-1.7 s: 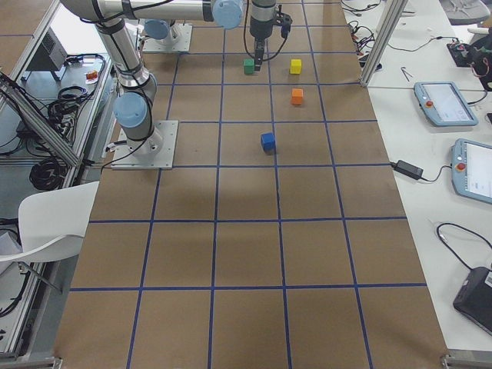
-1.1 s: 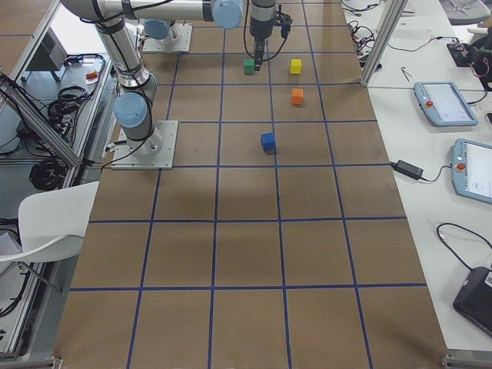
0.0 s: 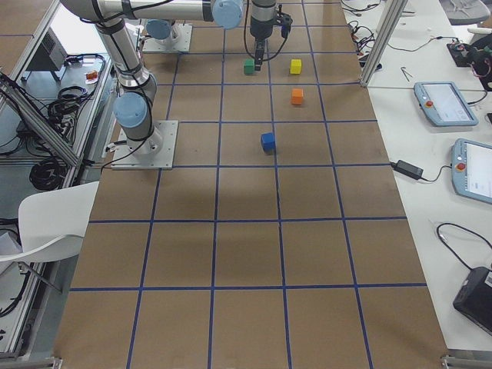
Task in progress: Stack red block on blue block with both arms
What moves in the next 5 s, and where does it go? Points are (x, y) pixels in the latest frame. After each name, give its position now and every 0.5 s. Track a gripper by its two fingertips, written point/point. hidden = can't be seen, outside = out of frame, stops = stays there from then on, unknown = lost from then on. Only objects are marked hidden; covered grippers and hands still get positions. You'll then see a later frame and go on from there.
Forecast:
red block: hidden hidden hidden hidden hidden (270, 45) (268, 67) (269, 77) stops
robot's left gripper: (265, 3)/(263, 13) (264, 16)/(261, 26) (261, 28)/(258, 37) (261, 33)/(259, 40) (266, 31)/(265, 36) (272, 40)/(273, 46) (268, 65)/(270, 71) (270, 74)/(271, 80) (272, 64)/(275, 76) (277, 28)/(277, 38) outside/(262, 0)
robot's right gripper: (258, 54)/(258, 70) (259, 54)/(258, 70) (259, 54)/(258, 70) (259, 54)/(258, 70) (259, 54)/(259, 70) (259, 54)/(259, 70) (260, 54)/(259, 70) (260, 54)/(259, 70) (260, 54)/(259, 70) (265, 53)/(264, 69) (268, 60)/(267, 76)

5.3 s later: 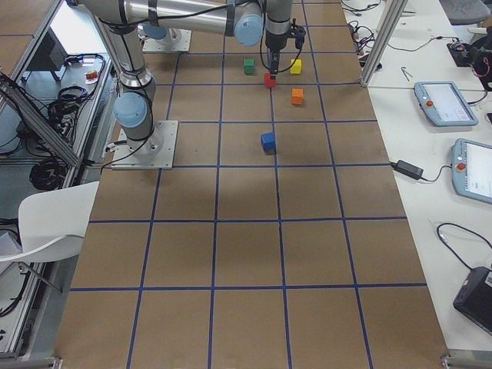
red block: (270, 80) (270, 80) (270, 80) (270, 80) (270, 80) (270, 80) (270, 80) (272, 76) (274, 72) (274, 84) (274, 97)
robot's right gripper: (273, 63)/(273, 78) (281, 61)/(283, 76) (280, 61)/(282, 75) (277, 62)/(280, 75) (274, 66)/(276, 78) (272, 70)/(275, 82) (270, 71)/(273, 83) (271, 74)/(272, 82) (276, 67)/(277, 75) (278, 70)/(279, 79) (275, 92)/(279, 101)

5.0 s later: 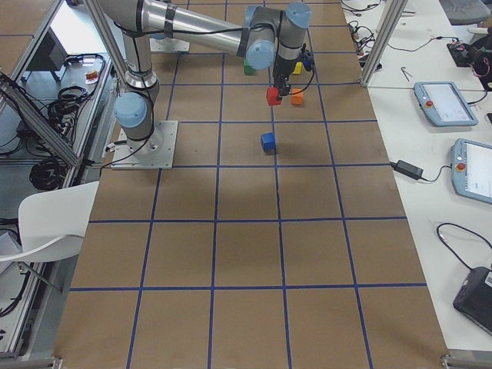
red block: (274, 96) (272, 111) (271, 126) (270, 131) stops
robot's right gripper: (275, 90)/(279, 99) (275, 115)/(279, 125) (274, 122)/(277, 132) (272, 125)/(275, 135) (272, 126)/(275, 136) (272, 127)/(275, 136) (271, 127)/(273, 137) (272, 122)/(277, 139) (275, 106)/(280, 122) (270, 71)/(273, 87) (267, 61)/(267, 76)

